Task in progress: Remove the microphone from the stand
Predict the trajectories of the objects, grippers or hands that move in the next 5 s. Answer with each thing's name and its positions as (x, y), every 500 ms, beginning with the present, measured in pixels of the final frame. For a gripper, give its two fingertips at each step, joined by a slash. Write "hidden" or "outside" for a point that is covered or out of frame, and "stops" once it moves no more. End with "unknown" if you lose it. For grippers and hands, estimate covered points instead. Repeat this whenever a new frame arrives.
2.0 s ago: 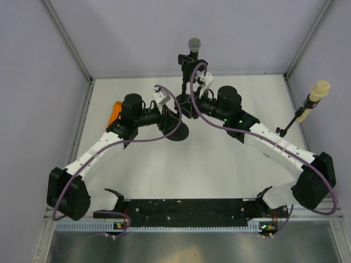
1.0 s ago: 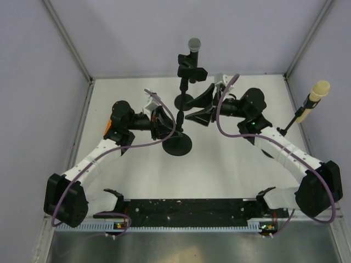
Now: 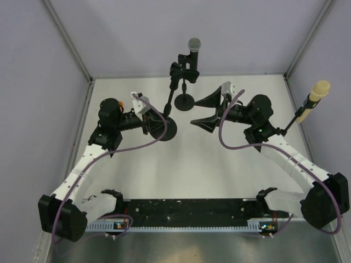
black microphone stand: (172, 104) (171, 109) (175, 116) (174, 119) (168, 116) (138, 99) (107, 95) (95, 99) (90, 99) (92, 100) (94, 101)
robot's left gripper: (168, 117)/(169, 120) (168, 122)/(169, 125) (169, 126)/(170, 129) (169, 127)/(170, 130) (167, 124)/(168, 126) (138, 103)/(141, 105) (103, 99)/(106, 98) (94, 104)/(97, 103) (90, 104)/(93, 103) (93, 103)/(96, 103) (94, 105)/(97, 105)
robot's right gripper: (191, 120)/(194, 103) (202, 106)/(205, 88) (206, 62)/(220, 49) (185, 86)/(198, 74) (180, 93)/(195, 79) (200, 89)/(218, 69) (198, 125)/(209, 106) (200, 135)/(208, 117) (206, 136)/(212, 118) stops

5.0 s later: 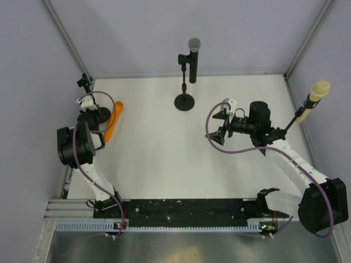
black microphone stand: (94, 101) (95, 105) (95, 109) stops
orange microphone: (113, 121) (117, 122) (123, 123) (122, 123) (118, 122) (114, 121) (114, 121) (114, 121) hidden (114, 121) (114, 121)
robot's left gripper: (94, 105)/(97, 105) (88, 103)/(101, 101) (86, 104)/(103, 102) (88, 106)/(106, 105) (85, 111)/(106, 110) (103, 119)/(122, 126) (141, 117)/(153, 131) (158, 91)/(171, 102) (172, 77)/(181, 87) (183, 77)/(186, 81) (186, 81)/(187, 83)
robot's right gripper: (206, 135)/(212, 117) (206, 135)/(212, 117) (206, 136)/(212, 117) (206, 137)/(211, 118) (207, 130)/(216, 112) (212, 119)/(226, 102) (215, 117)/(230, 100) (218, 138)/(228, 119) (228, 138)/(239, 120) (231, 137)/(243, 121) (231, 138)/(243, 121)

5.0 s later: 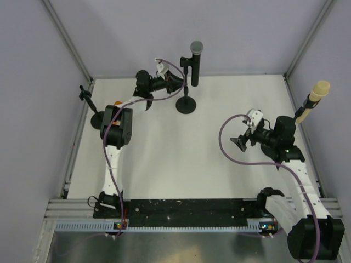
black microphone stand: (186, 88) (184, 98) (187, 125) (188, 137) stops
black microphone with silver head: (196, 63) (193, 73) (199, 99) (199, 114) (200, 116) stops
robot's left gripper: (186, 81)/(187, 83) (184, 92)/(185, 93) (189, 127)/(189, 128) (186, 128)/(189, 133) (173, 114)/(181, 130) (171, 100)/(176, 120) (177, 104)/(181, 122) (179, 99)/(182, 116) (182, 97)/(186, 115) (180, 97)/(184, 115) (182, 105)/(183, 124)
robot's right gripper: (231, 138)/(243, 121) (230, 138)/(242, 121) (230, 139)/(242, 123) (229, 141)/(241, 124) (228, 140)/(238, 120) (220, 116)/(228, 93) (204, 116)/(209, 94) (196, 119)/(199, 99) (194, 119)/(197, 105) (196, 114)/(198, 106) (196, 114)/(198, 106)

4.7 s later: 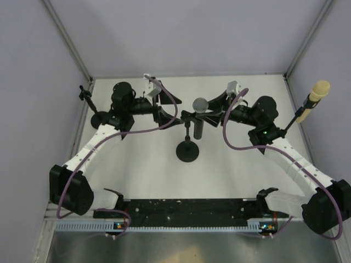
black microphone with silver head: (199, 117) (199, 117) (199, 117) (200, 118) (200, 118) (200, 118) (213, 109) (218, 100) (222, 90) (216, 92) (206, 98)
robot's left gripper: (182, 102)/(184, 121) (184, 108)/(185, 127) (186, 108)/(186, 126) (186, 109)/(186, 124) (187, 111)/(187, 125) (187, 117)/(187, 119) (187, 115)/(187, 121) (186, 107)/(187, 126) (148, 88)/(159, 105) (118, 110)/(136, 119) (114, 112)/(132, 120)
robot's right gripper: (196, 114)/(198, 106) (196, 114)/(198, 107) (196, 115)/(198, 107) (196, 115)/(198, 108) (197, 116)/(198, 108) (197, 116)/(198, 108) (207, 109)/(210, 101) (213, 101)/(218, 93) (216, 83)/(222, 77) (209, 78)/(214, 74) (195, 93)/(199, 88)

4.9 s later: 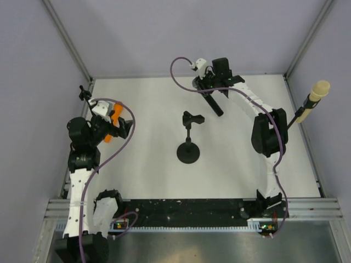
black microphone with silver head: (208, 97) (198, 101) (193, 105) (192, 105) (193, 104) (194, 102) stops
robot's left gripper: (115, 111)/(133, 120) (111, 113)/(129, 120) (110, 114)/(128, 120) (111, 114)/(128, 120) (112, 114)/(129, 120) (112, 114)/(129, 120) (112, 115)/(129, 121) (112, 114)/(129, 120) (112, 114)/(129, 121) (122, 116)/(136, 126) (131, 112)/(145, 122)
robot's right gripper: (197, 91)/(201, 87) (184, 98)/(187, 93) (178, 106)/(180, 101) (176, 109)/(181, 98) (176, 109)/(183, 97) (176, 107)/(183, 94) (176, 107)/(184, 94) (177, 106)/(184, 94) (177, 99)/(186, 87) (207, 98)/(217, 83) (200, 143)/(207, 125)

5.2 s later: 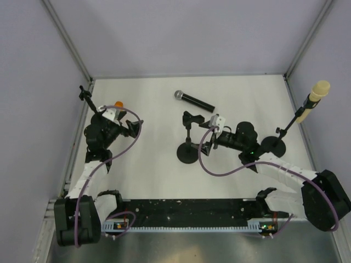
black microphone stand: (189, 139) (189, 138) (187, 134) (185, 131) (178, 101) (178, 103) (178, 103) (181, 105) (184, 111) (180, 120) (176, 121)
robot's left gripper: (127, 112)/(143, 120) (123, 109)/(140, 116) (123, 109)/(140, 116) (125, 108)/(142, 117) (154, 92)/(166, 109) (167, 103)/(178, 119) (173, 109)/(178, 117) (179, 115)/(180, 117) (183, 123)/(183, 125) (180, 128)/(180, 130) (177, 122)/(178, 125)
robot's right gripper: (191, 144)/(198, 125) (184, 142)/(192, 128) (186, 140)/(189, 135) (183, 133)/(184, 132) (175, 103)/(176, 101) (175, 107)/(176, 105) (176, 105)/(177, 104) (179, 106)/(180, 105) (185, 114)/(185, 112) (190, 110)/(193, 98) (188, 124)/(187, 109)

